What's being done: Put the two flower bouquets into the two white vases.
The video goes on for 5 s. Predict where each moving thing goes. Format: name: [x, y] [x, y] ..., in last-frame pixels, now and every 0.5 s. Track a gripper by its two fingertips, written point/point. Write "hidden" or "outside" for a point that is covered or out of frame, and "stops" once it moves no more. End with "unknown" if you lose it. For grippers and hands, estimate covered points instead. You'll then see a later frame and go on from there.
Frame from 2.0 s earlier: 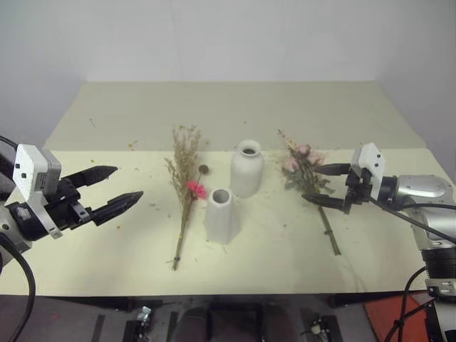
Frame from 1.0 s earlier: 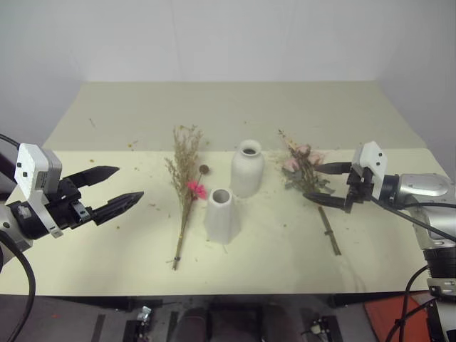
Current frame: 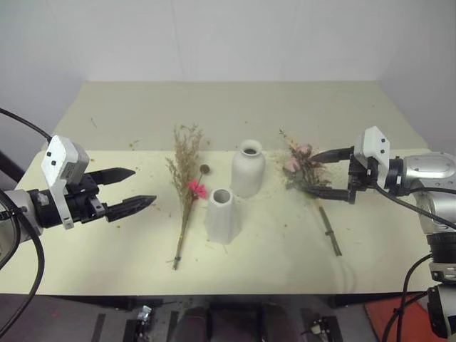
pale pink rose bouquet: [306, 178] [306, 178] [306, 178] [306, 178] [312, 114] [312, 39] [285, 19] [265, 39] [260, 51] [244, 68] [230, 86]
left gripper: [136, 172]/[157, 197] [158, 128]/[172, 169] [183, 133]/[190, 175] [182, 141]/[187, 182] [177, 141]/[184, 181] [172, 144]/[180, 181] [167, 144]/[178, 180] [165, 143]/[177, 179] [165, 143]/[177, 178] [164, 143]/[177, 177] [162, 148]/[176, 180]
right gripper: [309, 159]/[300, 189] [325, 169]/[319, 194] [321, 187]/[316, 199] [308, 195]/[306, 205] [309, 148]/[307, 154] [297, 73]/[296, 76] [272, 36]/[270, 40] [249, 77]/[247, 80] [246, 100]/[243, 103] [247, 111]/[233, 120] [264, 115]/[244, 135]

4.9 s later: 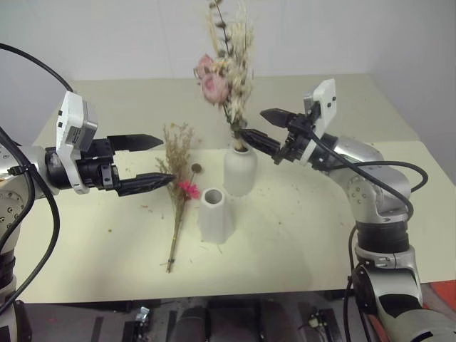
dried bouquet with magenta daisy: [181, 184] [181, 184] [181, 184] [176, 182] [156, 137] [118, 46] [179, 36] [210, 61] [220, 79] [223, 96] [218, 108]
left gripper: [164, 143]/[176, 177] [157, 171]/[174, 195] [174, 202]/[185, 215] [178, 210]/[184, 215] [161, 167]/[163, 171] [146, 83]/[148, 86] [207, 73]/[209, 76] [232, 102]/[235, 106] [240, 121]/[242, 124] [240, 140]/[242, 143] [234, 154]/[236, 157]
right gripper: [260, 113]/[238, 132] [279, 124]/[267, 150] [281, 125]/[277, 159] [278, 128]/[277, 164] [280, 131]/[279, 166] [279, 129]/[276, 162] [281, 130]/[278, 164] [283, 132]/[278, 166] [283, 134]/[279, 168] stops

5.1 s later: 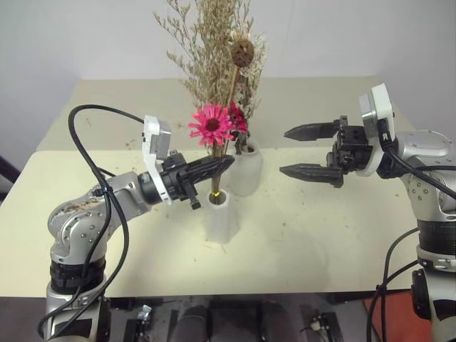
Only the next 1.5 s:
dried bouquet with magenta daisy: [217, 110] [228, 121] [223, 125] [218, 129]
left gripper: [232, 156]/[234, 160] [214, 159]/[229, 182] [175, 169]/[192, 194] [136, 180]/[154, 206]
right gripper: [284, 135]/[279, 169] [284, 135]/[279, 169] [290, 144]/[284, 176] [296, 154]/[290, 183]

